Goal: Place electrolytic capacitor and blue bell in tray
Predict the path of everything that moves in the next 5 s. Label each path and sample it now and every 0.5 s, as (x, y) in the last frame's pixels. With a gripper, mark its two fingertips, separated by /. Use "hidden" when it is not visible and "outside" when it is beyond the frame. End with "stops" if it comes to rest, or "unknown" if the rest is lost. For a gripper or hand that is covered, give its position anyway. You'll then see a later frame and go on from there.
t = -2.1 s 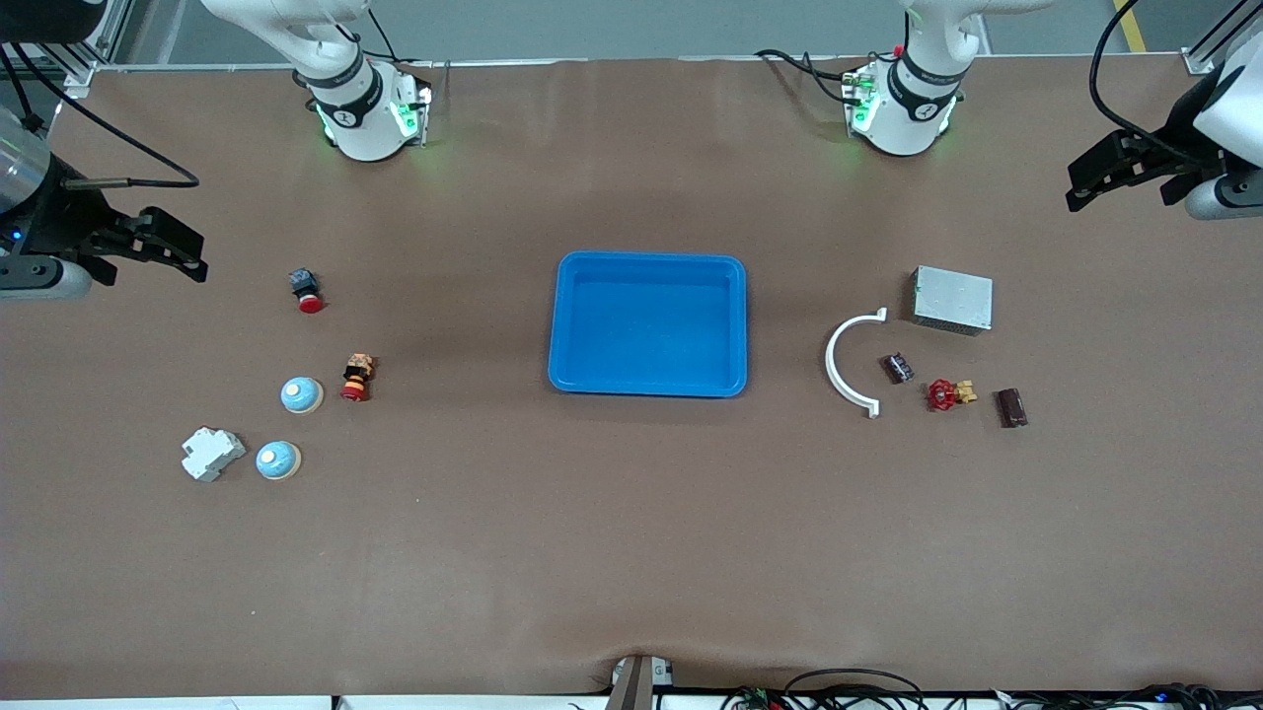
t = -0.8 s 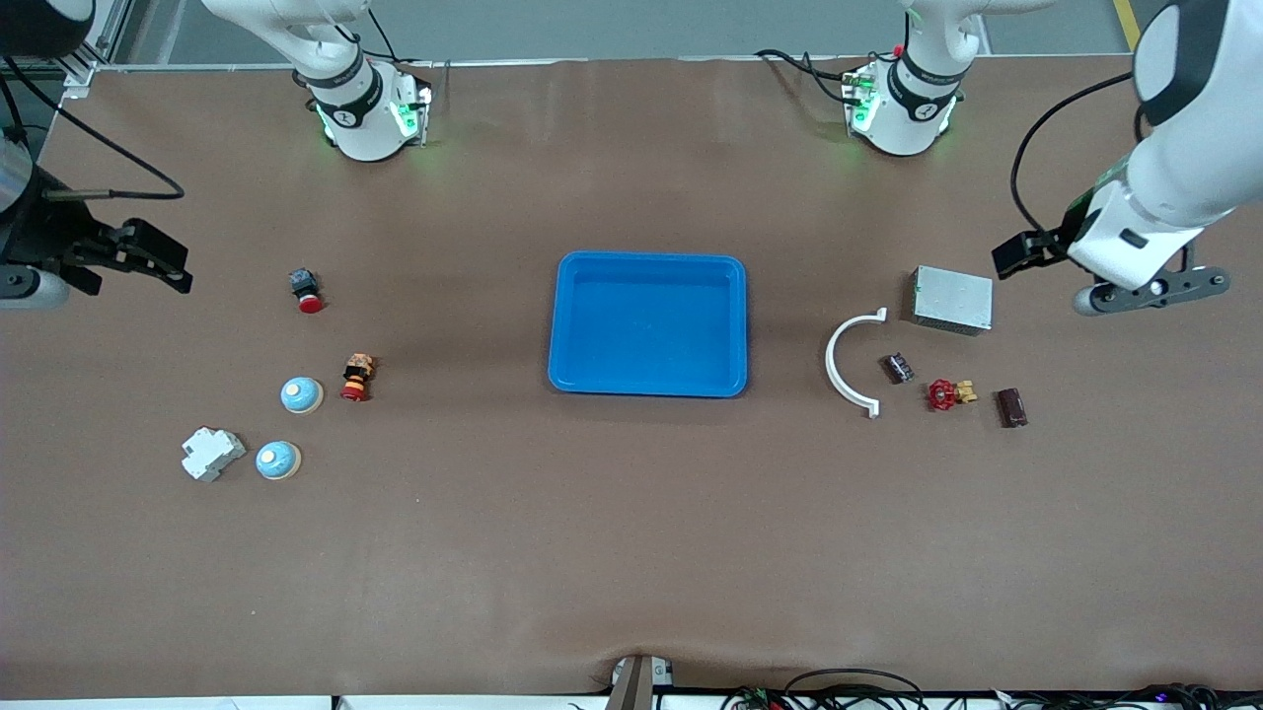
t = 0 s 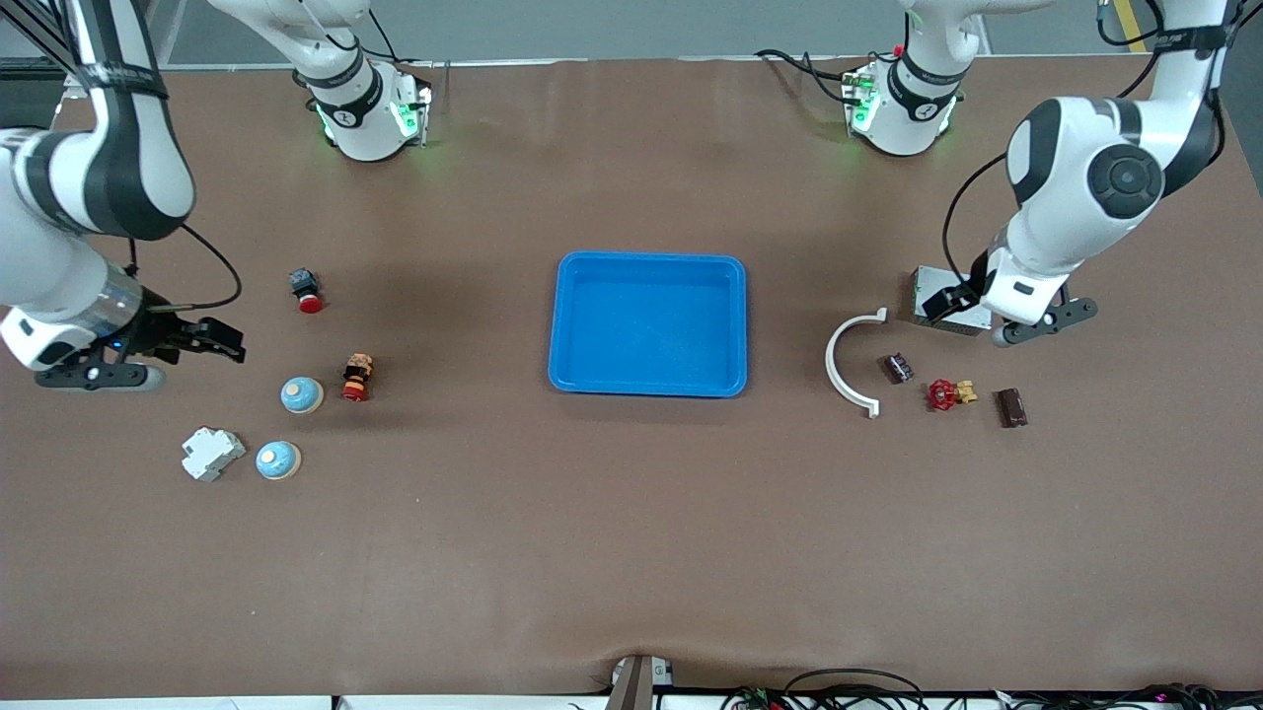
blue bell: (302, 394) (302, 394) (302, 394) (302, 394) (302, 394) (310, 381) (327, 355) (384, 324) (466, 300) (525, 285) (567, 283)
small black capacitor: (898, 367) (898, 367) (898, 367) (898, 367) (898, 367) (900, 367) (911, 362) (909, 353) (861, 344) (789, 335) (731, 342)
robot's left gripper: (933, 319)/(985, 300) (908, 348)/(951, 325) (891, 363)/(928, 338) (884, 371)/(914, 350) (886, 372)/(908, 356) (889, 370)/(902, 361) (897, 371)/(910, 361) (909, 360)/(923, 349) (857, 347)/(870, 334) (785, 336)/(797, 322) (730, 339)/(740, 324)
robot's right gripper: (177, 358)/(238, 356) (229, 370)/(283, 370) (253, 389)/(304, 389) (269, 397)/(318, 397) (283, 400)/(324, 400) (295, 392)/(328, 393) (302, 357)/(337, 360) (367, 323)/(403, 332) (454, 293)/(489, 307) (510, 280)/(541, 296) (554, 275)/(582, 294)

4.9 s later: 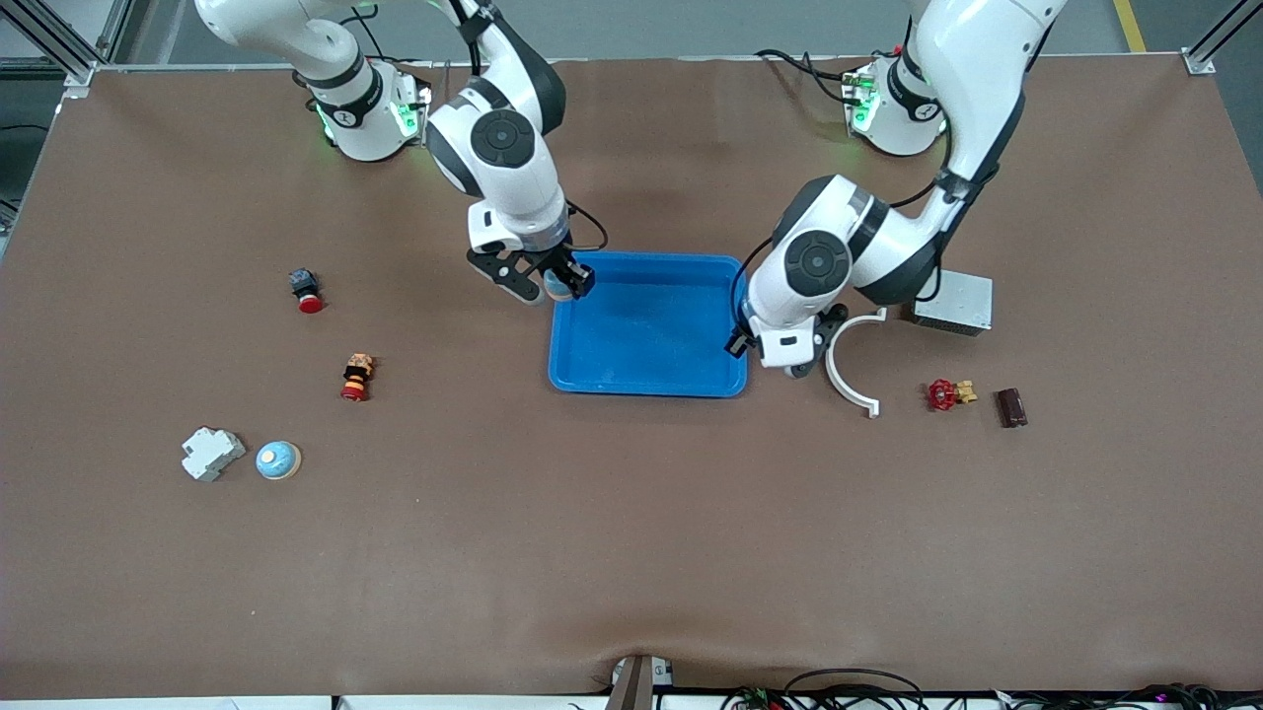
blue bell: (562, 282) (590, 288) (605, 296) (613, 301) stops
small black capacitor: (736, 343) (704, 337) (699, 333) (701, 325) (708, 316) stops
robot's left gripper: (738, 338)/(748, 323) (706, 326)/(715, 311) (699, 318)/(707, 303) (703, 337)/(729, 295) (790, 344)/(828, 299) (898, 363)/(945, 325) (962, 363)/(1011, 333) (968, 387)/(1014, 361) (974, 392)/(1014, 370) (983, 402)/(1026, 384) (989, 409)/(1022, 398)
robot's right gripper: (547, 275)/(576, 293) (576, 281)/(603, 300) (595, 289)/(620, 308) (598, 296)/(623, 315) (598, 296)/(622, 315) (595, 293)/(630, 321) (594, 294)/(631, 324) (538, 309)/(585, 335) (414, 343)/(471, 360) (290, 391)/(352, 396) (211, 429)/(274, 425)

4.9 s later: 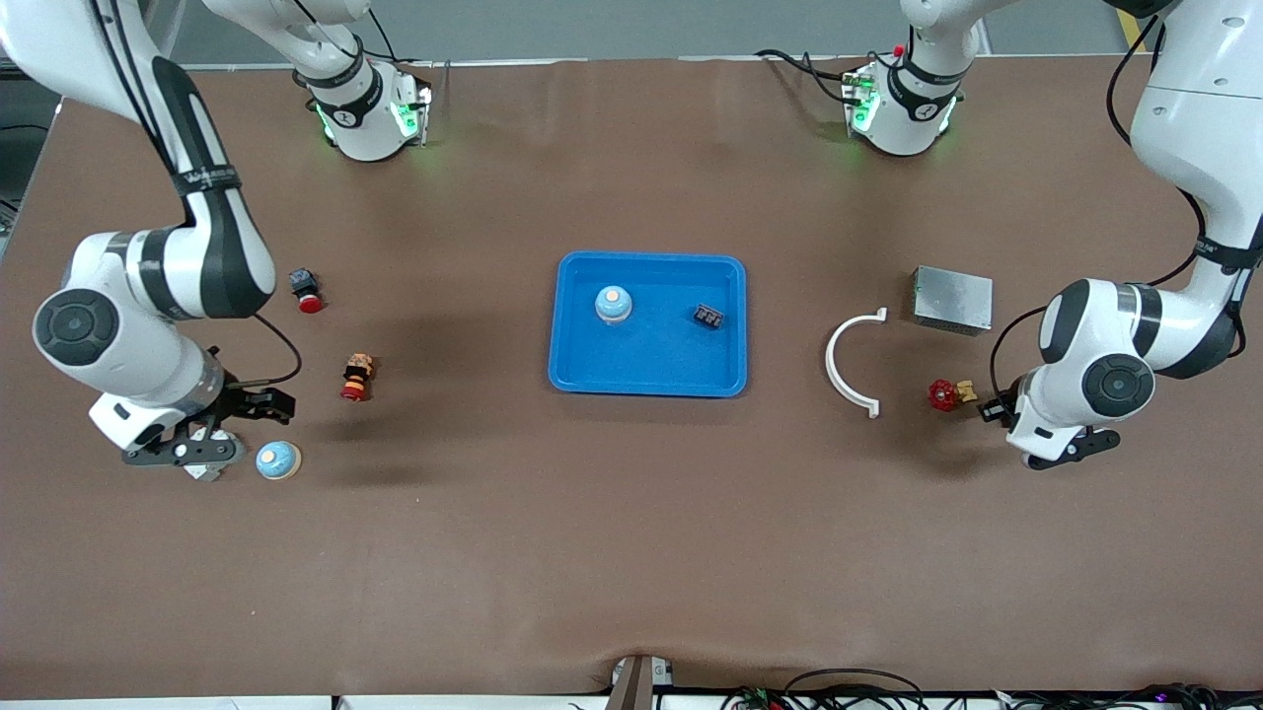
blue bell: (278, 460) (278, 460) (278, 460) (278, 460) (278, 460) (279, 459) (305, 439) (377, 400) (495, 358) (561, 330) (584, 336)
dark brown capacitor: (1012, 406) (1013, 408) (1014, 410) (1011, 409) (1000, 402) (951, 384) (905, 375) (845, 363) (780, 367) (737, 365) (706, 363)
robot's left gripper: (990, 409)/(1023, 397) (997, 411)/(1029, 400) (1013, 414)/(1030, 408) (1009, 419)/(1026, 414) (998, 403)/(1015, 396) (954, 379)/(970, 369) (908, 367)/(924, 356) (850, 352)/(864, 339) (783, 359)/(796, 345) (741, 358)/(753, 345) (710, 358)/(723, 347)
robot's right gripper: (219, 423)/(282, 419) (218, 450)/(276, 446) (236, 464)/(291, 461) (239, 469)/(292, 467) (246, 467)/(297, 466) (259, 468)/(295, 467) (286, 446)/(321, 449) (355, 404)/(392, 418) (474, 354)/(508, 375) (546, 320)/(574, 343) (569, 327)/(596, 350)

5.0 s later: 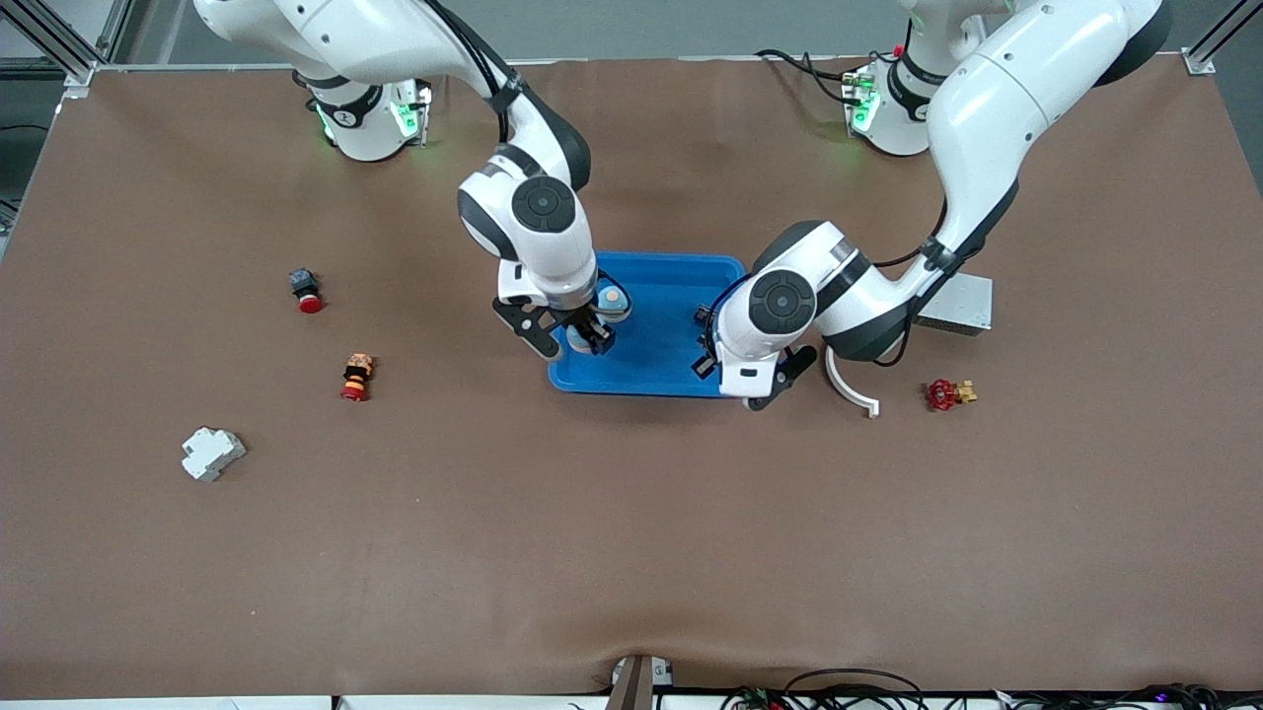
blue bell: (584, 335) (592, 354) (601, 357) stops
robot's left gripper: (710, 358)/(723, 347) (699, 349)/(712, 339) (699, 348)/(712, 338) (689, 363)/(726, 333) (713, 366)/(762, 335) (806, 381)/(870, 360) (901, 376)/(974, 359) (958, 368)/(1037, 352) (1014, 326)/(1098, 315) (1054, 280)/(1137, 270) (1051, 259)/(1134, 249)
robot's right gripper: (569, 327)/(596, 349) (575, 346)/(599, 368) (585, 349)/(608, 372) (596, 343)/(619, 365) (584, 344)/(618, 375) (587, 345)/(622, 376) (567, 331)/(608, 361) (485, 326)/(537, 352) (374, 328)/(434, 343) (266, 328)/(334, 336) (192, 310)/(265, 310)

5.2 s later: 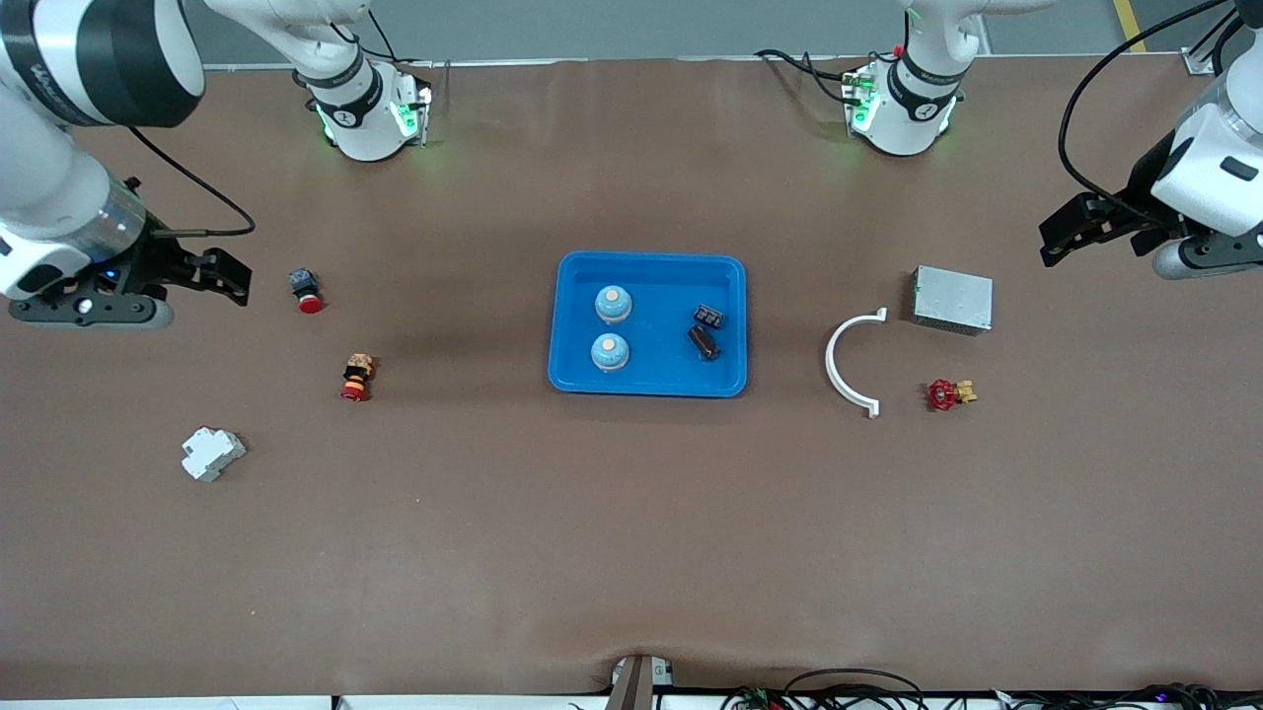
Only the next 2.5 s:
robot's left gripper: (1048, 260)/(1130, 250) (1048, 259)/(1131, 250) (1070, 240)/(1155, 233) (1069, 234)/(1155, 228) stops
robot's right gripper: (167, 299)/(243, 299) (108, 290)/(185, 289) (51, 281)/(136, 281) (40, 278)/(126, 280) (80, 271)/(162, 270) (91, 262)/(171, 260)

